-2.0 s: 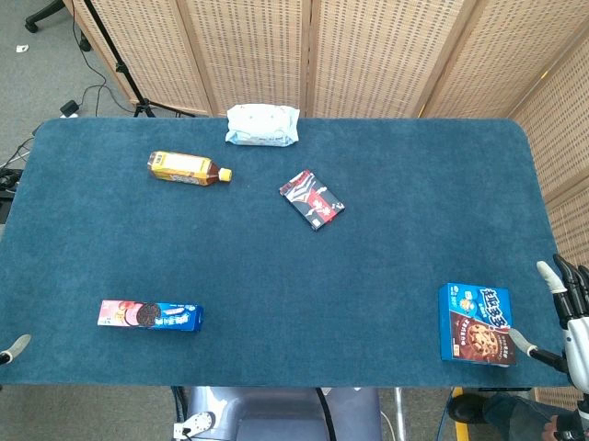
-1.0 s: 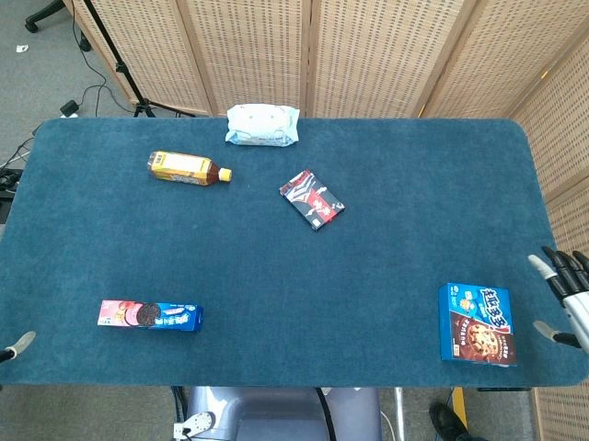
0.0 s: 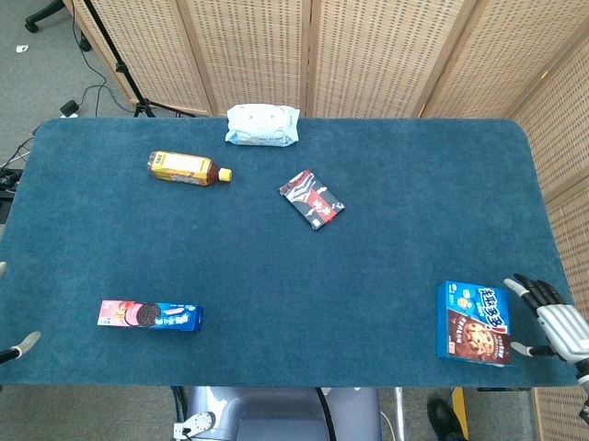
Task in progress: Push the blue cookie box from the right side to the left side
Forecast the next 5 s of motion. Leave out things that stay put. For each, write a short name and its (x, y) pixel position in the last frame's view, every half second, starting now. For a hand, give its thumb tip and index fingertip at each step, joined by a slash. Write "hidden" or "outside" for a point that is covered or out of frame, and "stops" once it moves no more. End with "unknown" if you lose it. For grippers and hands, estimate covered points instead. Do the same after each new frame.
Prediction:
blue cookie box: (474, 323) (447, 309) (422, 286) (407, 267) (407, 264) (407, 264) (402, 265) (377, 272) (344, 278) (307, 284) (277, 292)
right hand: (512, 344)/(505, 280) (479, 336)/(470, 271) (445, 314)/(435, 251) (429, 294)/(416, 237) (446, 279)/(426, 237) (483, 277)/(453, 245) (466, 278)/(440, 250) (429, 282)/(403, 255) (391, 285)/(365, 258) (354, 289)/(328, 264) (323, 295)/(295, 271)

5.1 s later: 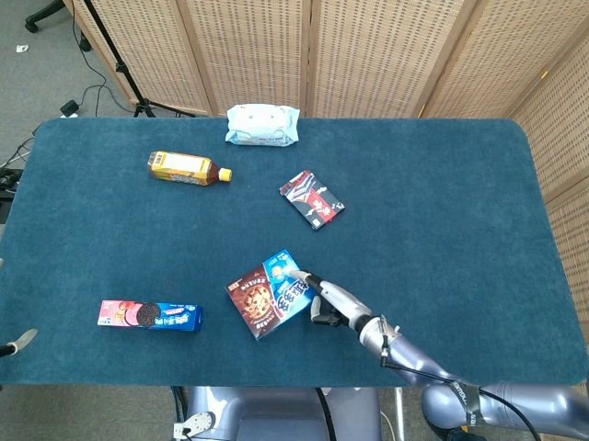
blue cookie box: (271, 294) (268, 295) (268, 295) (268, 295) (268, 295) (268, 295) (268, 295) (270, 275) (261, 254) (257, 248) (241, 237)
left hand: (36, 330)/(2, 260) (39, 327)/(7, 256) (72, 309)/(61, 241) (148, 303)/(183, 256) (274, 332)/(279, 328) (303, 352)/(310, 356) (294, 351)/(303, 356) (283, 328)/(292, 331) (283, 297)/(292, 296) (275, 288)/(283, 284) (256, 278)/(269, 268)
right hand: (318, 297)/(289, 273) (327, 277)/(300, 245) (388, 288)/(391, 217) (484, 294)/(517, 229) (526, 288)/(575, 225) (538, 284)/(587, 223) (545, 282)/(587, 221) (545, 283)/(587, 221) stops

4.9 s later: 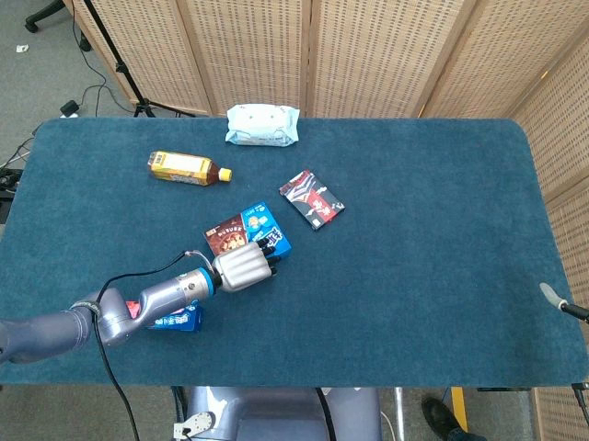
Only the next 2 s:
blue cookie box: (247, 239) (217, 230) (189, 227) (174, 225) (174, 225)
left hand: (265, 277)/(275, 270) (221, 280)/(247, 259) (185, 283)/(212, 259) (160, 284)/(183, 260) (144, 268)/(158, 243)
right hand: (541, 284)/(587, 221) (537, 285)/(587, 221) (533, 285)/(587, 221) (531, 287)/(584, 222) (528, 289)/(582, 223)

